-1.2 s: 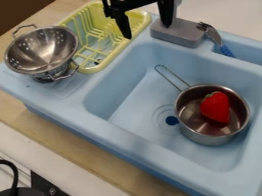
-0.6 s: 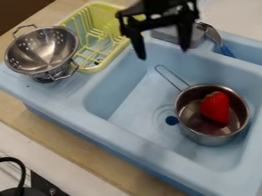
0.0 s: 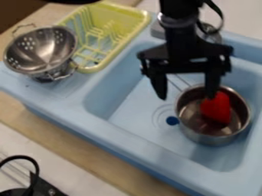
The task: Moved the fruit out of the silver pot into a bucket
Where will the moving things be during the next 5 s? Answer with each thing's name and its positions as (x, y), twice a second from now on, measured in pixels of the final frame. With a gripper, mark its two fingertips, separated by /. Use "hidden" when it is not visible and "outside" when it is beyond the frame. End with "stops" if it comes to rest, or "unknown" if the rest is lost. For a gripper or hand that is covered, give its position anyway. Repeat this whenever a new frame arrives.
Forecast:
red toy strawberry: (215, 107) (215, 107) (215, 107) (215, 107) (215, 107) (215, 108) (215, 109) (212, 102) (206, 72) (173, 37) (145, 21)
black robot gripper: (163, 99)/(211, 98) (171, 99)/(217, 99) (182, 95)/(226, 100) (187, 102)/(233, 107) (190, 108)/(235, 114) (191, 114)/(233, 120) (193, 119)/(232, 124) (190, 112)/(231, 117) (183, 87)/(227, 86) (153, 56)/(193, 47) (130, 40)/(164, 28)

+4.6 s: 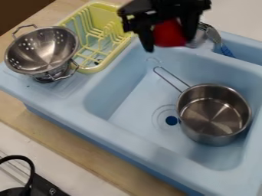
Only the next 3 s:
red toy strawberry: (168, 32) (140, 18) (108, 16) (110, 25) (110, 33) (111, 41) (111, 49)
black robot gripper: (150, 52)/(189, 41) (125, 37)/(158, 25) (97, 34)/(125, 20) (100, 42)/(126, 28) (101, 45)/(126, 31) (102, 41)/(128, 25) (103, 38)/(129, 20)

